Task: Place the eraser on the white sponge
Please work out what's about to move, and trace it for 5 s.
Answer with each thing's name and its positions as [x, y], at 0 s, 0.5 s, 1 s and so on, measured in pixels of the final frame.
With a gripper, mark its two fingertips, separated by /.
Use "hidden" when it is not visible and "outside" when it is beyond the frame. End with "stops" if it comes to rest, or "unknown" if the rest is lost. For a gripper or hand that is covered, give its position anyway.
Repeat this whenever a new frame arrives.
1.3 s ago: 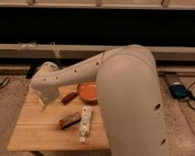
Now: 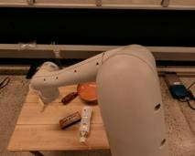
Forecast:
black eraser with orange label: [70, 120] [70, 120] [70, 120] [70, 120] [70, 120] [70, 120] [70, 120] [67, 115] [67, 112] [85, 116] [104, 120]
robot's right gripper: [40, 112]/[60, 98] [40, 112]/[60, 98] [41, 112]/[60, 98] [55, 122]/[65, 104] [59, 133]/[66, 113] [64, 134]/[71, 114] [68, 128]/[72, 116] [67, 116]/[68, 114] [65, 111]/[66, 109] [87, 115]/[88, 114] [107, 121]/[108, 120]

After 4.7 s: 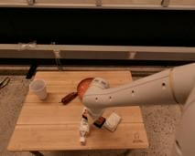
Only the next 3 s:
black eraser with orange label: [94, 119] [111, 121] [112, 119] [113, 118] [114, 118] [116, 118] [116, 120]
robot's right gripper: [95, 118]/[96, 117] [111, 120]/[112, 119] [112, 118]/[114, 117] [109, 119]/[114, 117] [105, 120]/[121, 112] [106, 122]/[124, 113] [102, 123]/[120, 115]

